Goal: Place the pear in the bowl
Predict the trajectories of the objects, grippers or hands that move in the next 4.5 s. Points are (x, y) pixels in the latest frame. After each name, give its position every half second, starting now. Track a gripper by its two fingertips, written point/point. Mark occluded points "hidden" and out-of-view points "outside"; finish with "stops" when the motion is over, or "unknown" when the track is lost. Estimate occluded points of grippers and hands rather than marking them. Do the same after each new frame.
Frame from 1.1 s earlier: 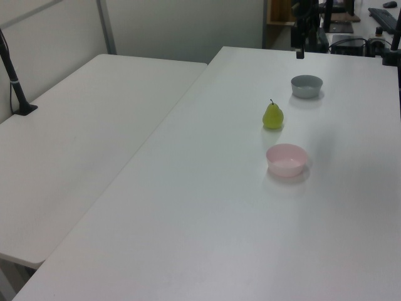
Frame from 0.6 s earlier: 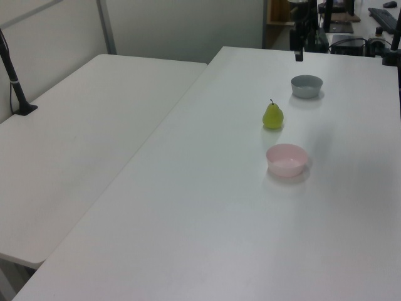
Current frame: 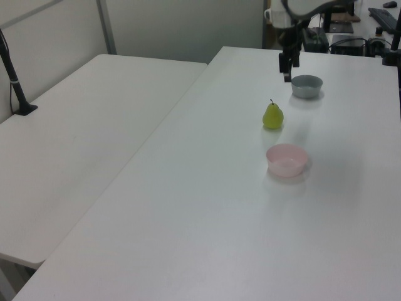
green pear: (273, 117) (273, 117) (273, 116) (272, 110) (270, 92) (272, 108) (276, 134) (280, 152) (290, 158) (288, 159)
gripper: (296, 68)/(288, 82) (280, 97)/(274, 112) (274, 108)/(270, 124) (273, 106)/(270, 118) (272, 83)/(268, 94) (271, 104)/(272, 117) (276, 130)/(279, 145) (277, 145)/(281, 160) (277, 144)/(282, 163) (273, 118)/(274, 136)

